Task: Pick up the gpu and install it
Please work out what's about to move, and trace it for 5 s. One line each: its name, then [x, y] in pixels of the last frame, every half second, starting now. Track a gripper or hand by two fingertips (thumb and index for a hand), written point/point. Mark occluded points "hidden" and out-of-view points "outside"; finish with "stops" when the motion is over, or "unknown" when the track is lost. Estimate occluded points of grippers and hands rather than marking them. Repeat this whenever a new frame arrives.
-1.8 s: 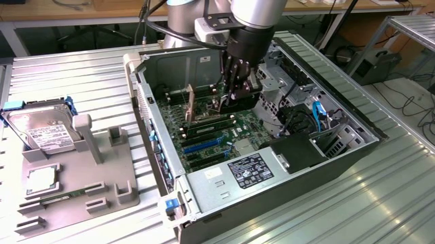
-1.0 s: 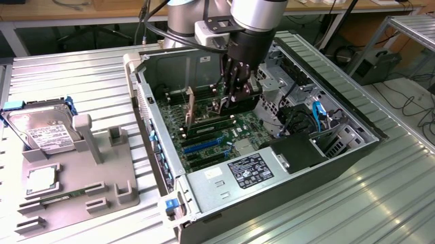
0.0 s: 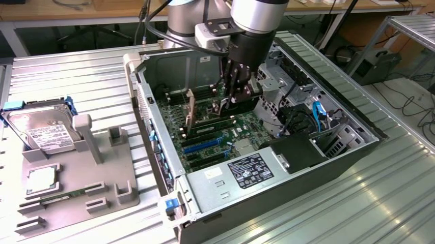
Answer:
black graphics card with metal bracket: [226, 107] [225, 108] [225, 108] [224, 109] [223, 110] [222, 111] [221, 113] [219, 114] [217, 117] [215, 120] [214, 121]
gripper: [227, 100]/[231, 106] [227, 101]/[230, 106] [227, 102]/[230, 107] [226, 102]/[229, 108] [225, 103]/[229, 108] [224, 104]/[228, 110] [224, 105]/[227, 111] [222, 107]/[225, 113] [220, 110]/[223, 116] [217, 113]/[221, 119] [217, 116]/[220, 121]

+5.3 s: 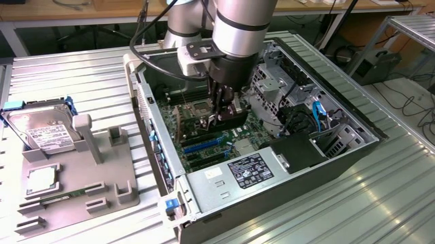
black graphics card with metal bracket: [213, 122] [209, 128] [206, 133] [204, 135] stops
gripper: [216, 116]/[219, 122] [215, 118]/[217, 124] [207, 128]/[209, 134] [203, 132]/[205, 138] stops

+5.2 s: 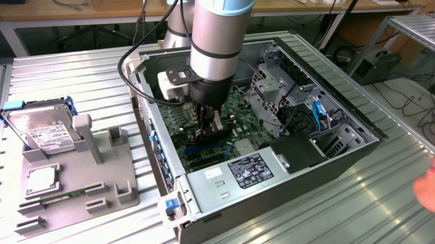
human hand: [429, 171]/[434, 159] [429, 171]/[434, 160] [430, 171]/[434, 161] [431, 179]/[434, 170] [430, 189]/[434, 182] [429, 193]/[434, 186] [430, 194]/[434, 186] [431, 194]/[434, 188] [430, 195]/[434, 189] [430, 195]/[434, 189] outside

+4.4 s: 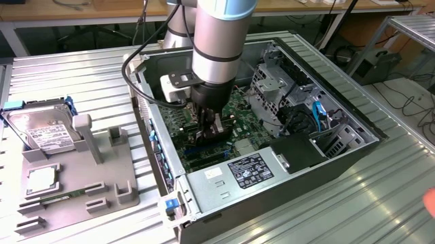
gripper: [202, 135]/[205, 140] [202, 135]/[205, 141] [202, 135]/[205, 141] [201, 133]/[206, 143] [200, 130]/[207, 144] [201, 124]/[208, 138] [203, 121]/[210, 133] [212, 122]/[215, 127] [219, 122]/[219, 123] stops

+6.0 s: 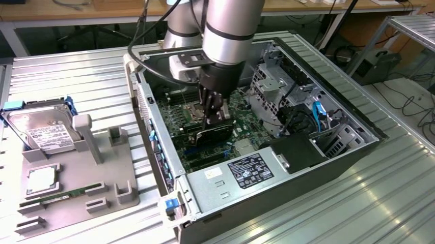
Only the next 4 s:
gripper: [207, 126]/[207, 127] [201, 130]/[201, 130] [197, 132]/[197, 132] [196, 133]/[196, 133] [198, 130]/[199, 131] [206, 128]/[206, 128] [211, 126]/[211, 126] [214, 124]/[214, 124] [214, 123]/[214, 124]

